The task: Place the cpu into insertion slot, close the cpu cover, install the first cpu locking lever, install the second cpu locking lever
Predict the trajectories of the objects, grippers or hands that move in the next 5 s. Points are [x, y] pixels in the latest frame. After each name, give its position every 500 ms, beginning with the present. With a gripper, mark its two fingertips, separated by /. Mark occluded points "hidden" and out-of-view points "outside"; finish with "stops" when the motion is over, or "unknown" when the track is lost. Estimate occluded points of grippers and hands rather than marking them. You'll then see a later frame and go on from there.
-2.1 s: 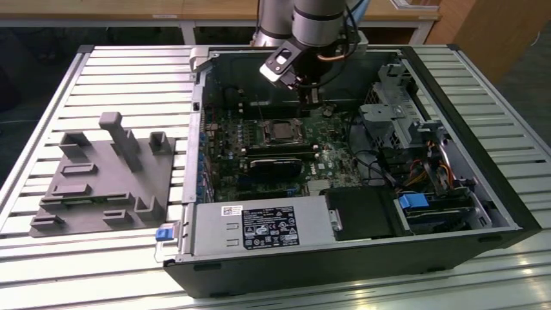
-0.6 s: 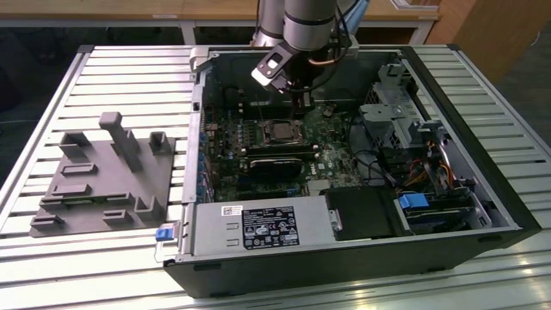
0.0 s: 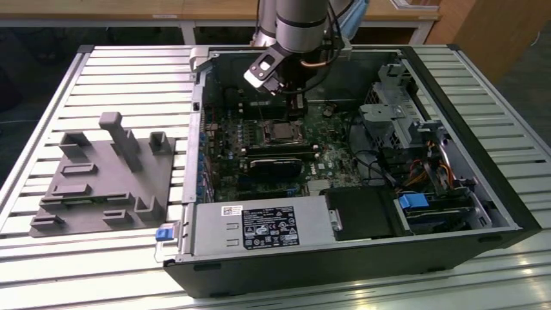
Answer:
metal CPU socket cover: [294, 122] [292, 123] [290, 123] [288, 124] [286, 125] [285, 126] [284, 127] stops
gripper: [291, 125]/[291, 124] [288, 126]/[288, 126] [286, 128]/[286, 128] [283, 129]/[283, 129] [280, 130]/[280, 130] [278, 131]/[278, 131] [275, 132]/[275, 131] stops

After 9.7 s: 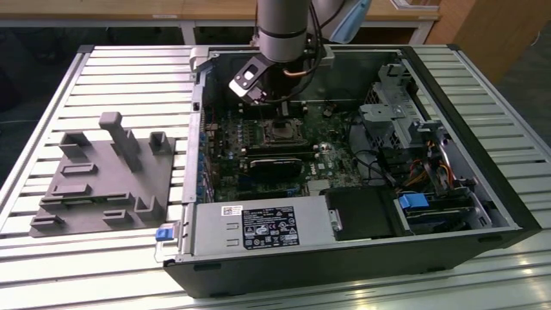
gripper: [281, 131]/[281, 131] [282, 131]/[282, 131] [283, 131]/[283, 131] [283, 131]/[283, 131] [283, 130]/[283, 129] [283, 128]/[283, 128] [283, 127]/[283, 127] [283, 125]/[283, 125] [284, 122]/[284, 122] [284, 118]/[284, 118] [284, 112]/[284, 111]

